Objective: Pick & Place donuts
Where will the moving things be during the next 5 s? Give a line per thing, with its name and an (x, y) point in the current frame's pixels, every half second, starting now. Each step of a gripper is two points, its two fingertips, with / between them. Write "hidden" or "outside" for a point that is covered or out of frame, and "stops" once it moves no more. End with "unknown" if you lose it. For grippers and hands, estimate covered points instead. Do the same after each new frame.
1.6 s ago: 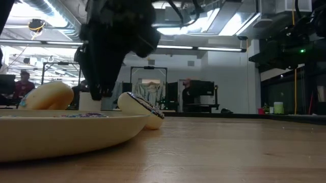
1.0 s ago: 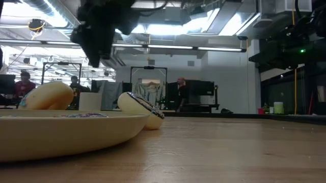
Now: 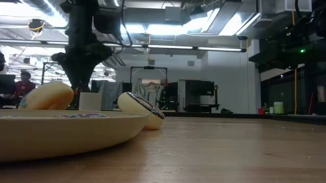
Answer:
blue frosted donut with sprinkles: hidden hidden hidden hidden hidden hidden (76, 109) hidden hidden hidden (5, 41)
left gripper: (75, 91)/(83, 91) (73, 100)/(81, 100) (70, 109)/(79, 109) (73, 113)/(84, 113) (71, 114)/(80, 114) (71, 114)/(77, 114) (72, 107)/(77, 107) (59, 89)/(64, 89) (39, 72)/(44, 72) (20, 55)/(24, 55) (0, 39)/(5, 38)

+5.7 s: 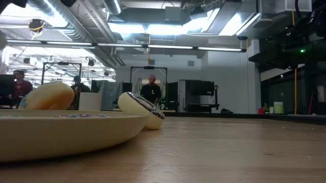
blue frosted donut with sprinkles: (1, 40) (3, 84) (38, 96) (53, 114) (55, 117) (57, 120) stops
left gripper: (0, 38)/(0, 37) (0, 82)/(0, 80) (39, 95)/(44, 93) (55, 113)/(60, 111) (56, 113)/(60, 112) (56, 114)/(61, 113) (58, 107)/(63, 105) (61, 94)/(66, 93) (68, 60)/(72, 59) outside outside

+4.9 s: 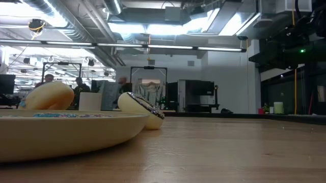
left gripper: outside outside outside outside outside outside (0, 83)/(0, 81) (0, 95)/(1, 93) (0, 105)/(2, 103) (0, 110)/(1, 108) (0, 114)/(0, 112)

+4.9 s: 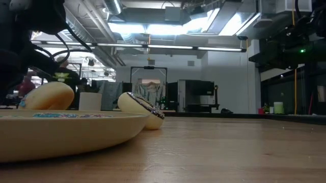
pink frosted donut: hidden hidden hidden hidden (2, 79) hidden hidden hidden hidden hidden (19, 27)
left gripper: (0, 114)/(0, 112) (0, 114)/(0, 112) (0, 114)/(0, 113) (0, 112)/(0, 110) (0, 78)/(0, 76) (0, 52)/(0, 51) outside outside outside outside (20, 23)/(28, 22)

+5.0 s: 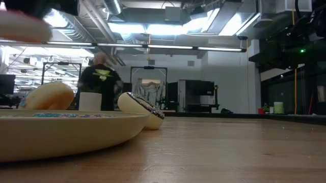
pink frosted donut: (19, 27) (28, 73) (16, 86) (11, 102) (6, 117) (8, 115) (8, 120) stops
left gripper: (20, 23)/(28, 22) (28, 71)/(35, 70) (13, 85)/(20, 83) (7, 100)/(13, 98) (1, 114)/(6, 112) (0, 113)/(7, 111) (1, 97)/(9, 96) (0, 46)/(2, 44) outside outside outside

